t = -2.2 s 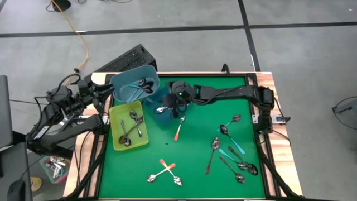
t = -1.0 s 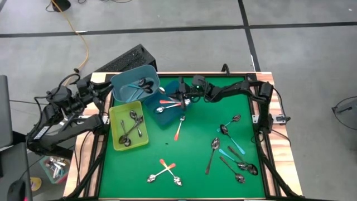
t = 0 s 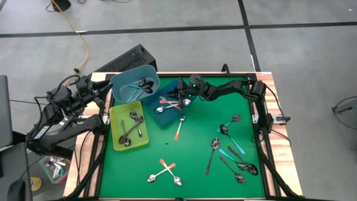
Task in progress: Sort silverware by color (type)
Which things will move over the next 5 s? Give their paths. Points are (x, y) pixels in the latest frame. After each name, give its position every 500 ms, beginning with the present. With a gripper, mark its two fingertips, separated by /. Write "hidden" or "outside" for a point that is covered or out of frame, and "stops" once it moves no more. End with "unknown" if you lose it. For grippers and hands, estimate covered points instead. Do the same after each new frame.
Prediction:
robot's right gripper: (166, 96)/(166, 93) (161, 96)/(161, 91) (158, 89)/(158, 84) (156, 106)/(157, 102) (185, 136)/(188, 132) (211, 140)/(215, 135) (225, 132)/(229, 128) (231, 132)/(235, 129) (227, 138)/(231, 135) stops

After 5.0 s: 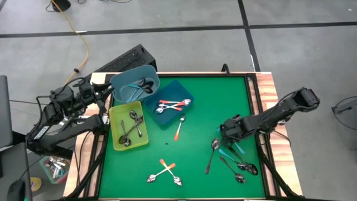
dark spoon with blue handle: (233, 140) (234, 139) (230, 138) (225, 133) (218, 126) (207, 113) (186, 96) (161, 83) (141, 80) (141, 83) (141, 84)
robot's right gripper: (229, 139)/(233, 135) (233, 136)/(234, 135) (229, 136)/(229, 136) (223, 132)/(223, 132) (213, 122)/(213, 122) (204, 110)/(204, 110) (182, 91)/(182, 91) (154, 80)/(154, 80) (133, 76)/(133, 76) (140, 79)/(140, 79) (143, 78)/(143, 78)

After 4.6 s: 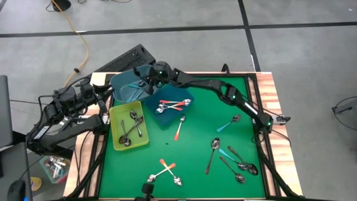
robot's right gripper: (141, 79)/(141, 79) (144, 80)/(144, 80) (144, 82)/(144, 81) (144, 82)/(144, 81) (141, 83)/(144, 79) (138, 75)/(140, 70) (155, 72)/(158, 67) (190, 110)/(192, 104) (196, 142)/(199, 136) (210, 155)/(213, 149) (197, 165)/(200, 159)

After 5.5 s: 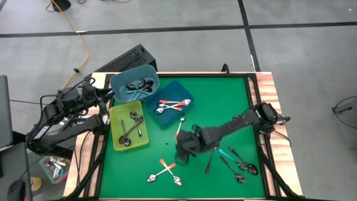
robot's right gripper: (181, 146)/(184, 140) (178, 123)/(184, 121) (175, 127)/(181, 126) (176, 128)/(181, 126) (177, 128)/(182, 127) (176, 130)/(181, 128) (177, 128)/(182, 126) (179, 127)/(184, 126) (177, 127)/(181, 126) (180, 131)/(181, 130) (179, 136)/(180, 136)

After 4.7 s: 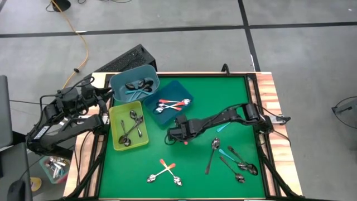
silver spoon with orange handle: (180, 133) (179, 133) (177, 133) (176, 133) (177, 131) (178, 127) (176, 124) (173, 122) (172, 121) (167, 114) (163, 104)
robot's right gripper: (181, 133)/(181, 133) (178, 138)/(178, 138) (177, 136)/(177, 135) (175, 134)/(175, 134) (176, 133)/(177, 133) (177, 129)/(178, 128) (174, 127)/(175, 127) (172, 124)/(172, 124) (171, 123)/(172, 122) (166, 116)/(166, 116) (161, 105)/(162, 104)

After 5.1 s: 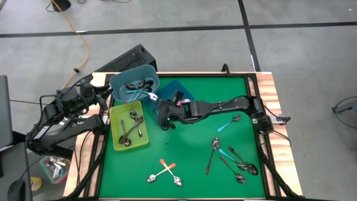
silver spoon with orange handle: (163, 102) (164, 102) (165, 102) (165, 102) (166, 102) (166, 102) (168, 100) (167, 97) (169, 99) (168, 102) (168, 104)

